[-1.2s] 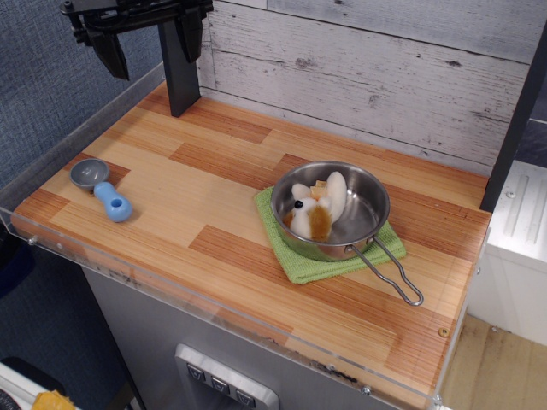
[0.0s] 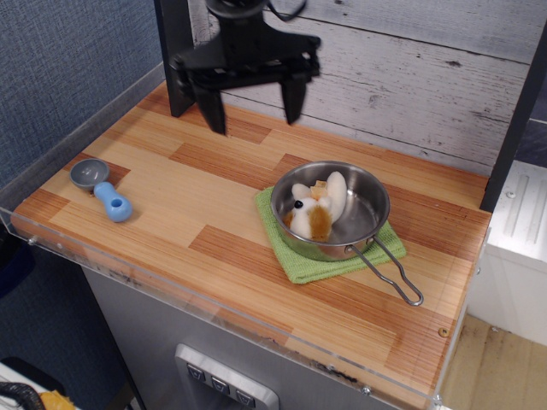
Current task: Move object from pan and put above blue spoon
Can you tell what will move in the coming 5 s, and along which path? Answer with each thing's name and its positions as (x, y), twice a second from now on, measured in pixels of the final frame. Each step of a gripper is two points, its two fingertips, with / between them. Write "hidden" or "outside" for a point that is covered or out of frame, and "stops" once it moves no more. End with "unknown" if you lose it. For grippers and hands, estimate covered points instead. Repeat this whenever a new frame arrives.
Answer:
white and brown plush dog: (316, 208) (316, 208) (316, 208) (316, 209) (315, 211) (299, 169) (234, 92) (184, 73) (153, 94) (140, 117) (138, 134)
black robot gripper: (220, 133)/(292, 122) (263, 178)/(335, 173) (282, 209)/(353, 208) (291, 220)/(346, 219) (303, 224)/(334, 222) (286, 173)/(317, 171) (223, 96)/(255, 93) (172, 77)/(203, 73) (141, 99)/(169, 94) (129, 122)/(155, 117) (127, 138)/(151, 133)

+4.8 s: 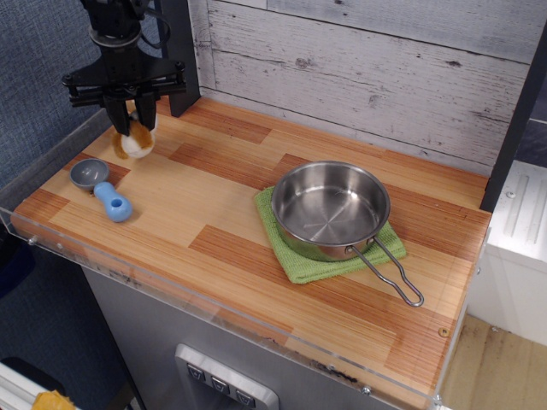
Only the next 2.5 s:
black robot gripper: (124, 134)/(149, 129) (127, 144)/(155, 139) (110, 154)/(158, 144) (106, 128)/(166, 117) (112, 80)/(177, 67) (116, 41)/(186, 28)

